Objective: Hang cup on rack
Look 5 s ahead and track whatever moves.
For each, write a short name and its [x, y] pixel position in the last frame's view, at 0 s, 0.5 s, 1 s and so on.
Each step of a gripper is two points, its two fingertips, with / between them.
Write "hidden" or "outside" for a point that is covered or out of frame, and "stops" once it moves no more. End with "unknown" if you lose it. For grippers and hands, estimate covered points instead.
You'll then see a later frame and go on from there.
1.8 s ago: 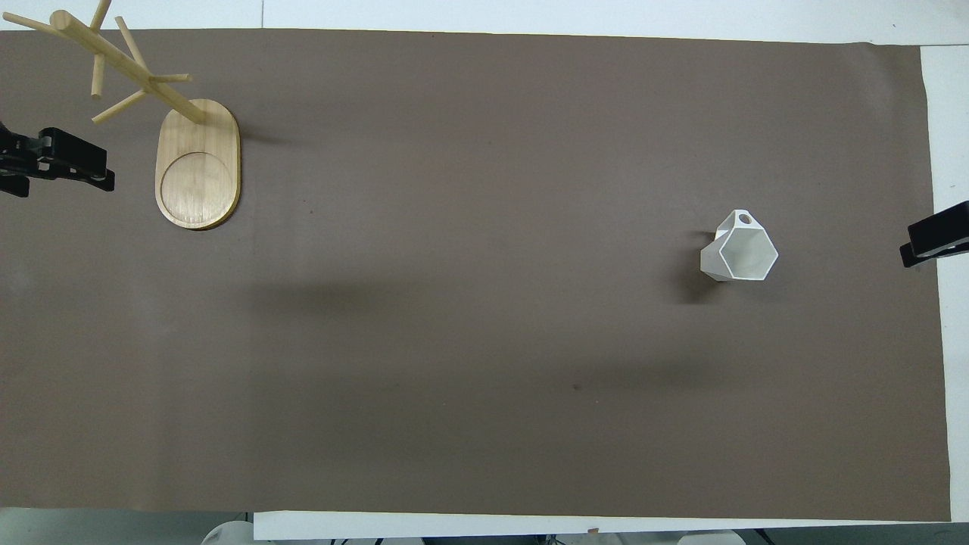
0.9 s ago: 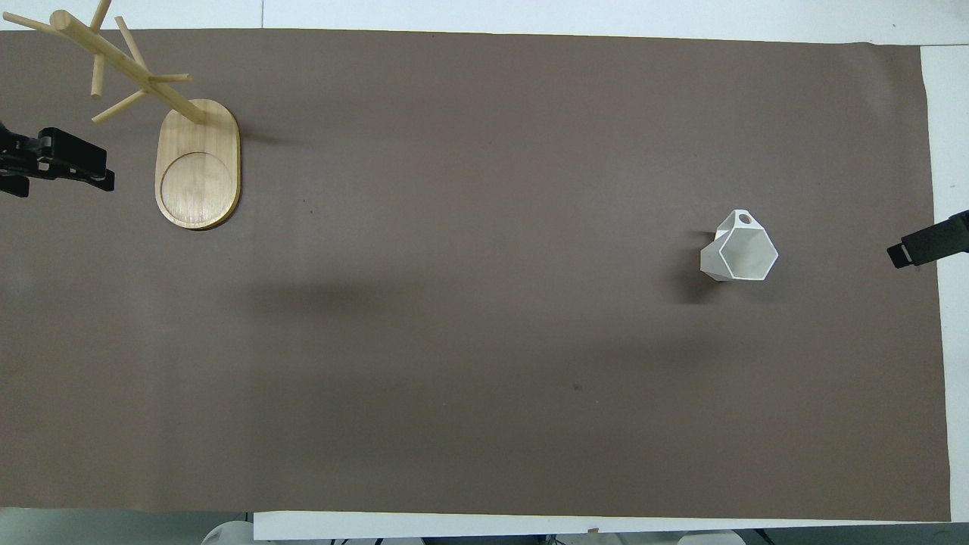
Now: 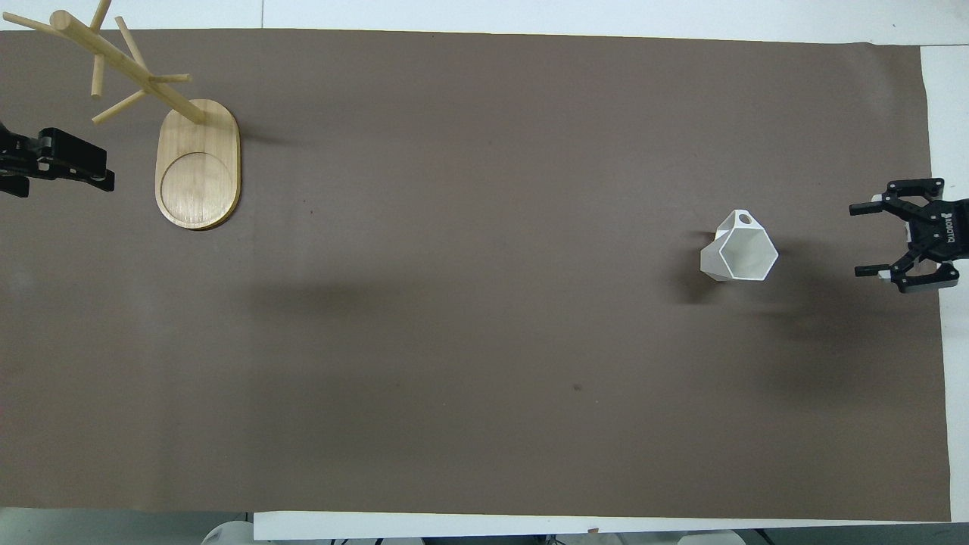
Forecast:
white hexagonal cup: [739, 250] [739, 250] [739, 250] [739, 250] [737, 254] [735, 258] [732, 264] [704, 246] [598, 209] [493, 189] [467, 188]
robot's left gripper: [103, 181]/[22, 187] [103, 181]/[22, 187] [103, 181]/[22, 187] [103, 181]/[22, 187] [103, 181]/[22, 187] [103, 181]/[22, 187] [103, 181]/[22, 187] [103, 188]/[23, 194] [107, 201]/[27, 207] [246, 191]/[171, 205] [359, 181]/[295, 203]
robot's right gripper: [847, 211]/[852, 268] [784, 231]/[788, 285] [747, 231]/[751, 284] [734, 233]/[741, 286] [724, 239]/[733, 292] [713, 244]/[723, 296] [704, 252]/[715, 302] [682, 245]/[691, 288] [564, 197]/[567, 241] [477, 182]/[472, 226] [456, 182]/[448, 226]

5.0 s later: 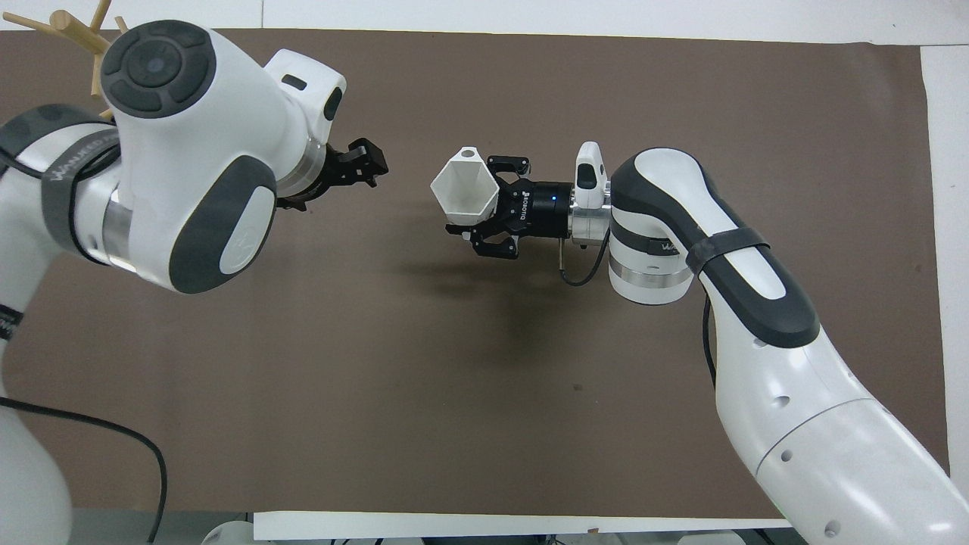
white hexagonal cup: [465, 188] [466, 186] [463, 186] [462, 185] [429, 138] [337, 90] [259, 90] [224, 102] [217, 106] [210, 106] [193, 104]
robot's left gripper: [367, 178]/[303, 201] [448, 173]/[387, 198] [449, 205]/[427, 216] [439, 205]/[436, 206] [416, 167]/[413, 168] [315, 105]/[313, 108] [247, 126]/[246, 128] [213, 129]/[212, 132] [205, 134]/[204, 136] [203, 134]/[202, 136] [183, 129]/[182, 132]
robot's right gripper: [457, 182]/[448, 225] [458, 180]/[450, 224] [458, 179]/[449, 223] [454, 179]/[445, 223] [510, 156]/[504, 214] [646, 165]/[650, 225] [760, 179]/[763, 241] [876, 184]/[853, 243] [962, 207]/[896, 244] outside/[919, 256] outside/[916, 256]

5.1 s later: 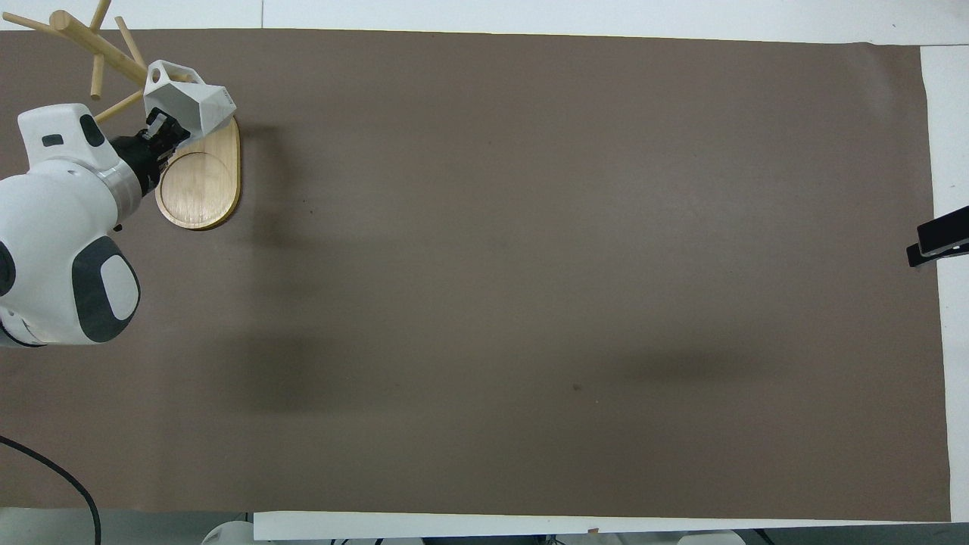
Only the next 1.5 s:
robot's left gripper: [179, 129]/[177, 132] [166, 126]/[158, 141] [178, 167]/[131, 202] [93, 225]/[14, 234]

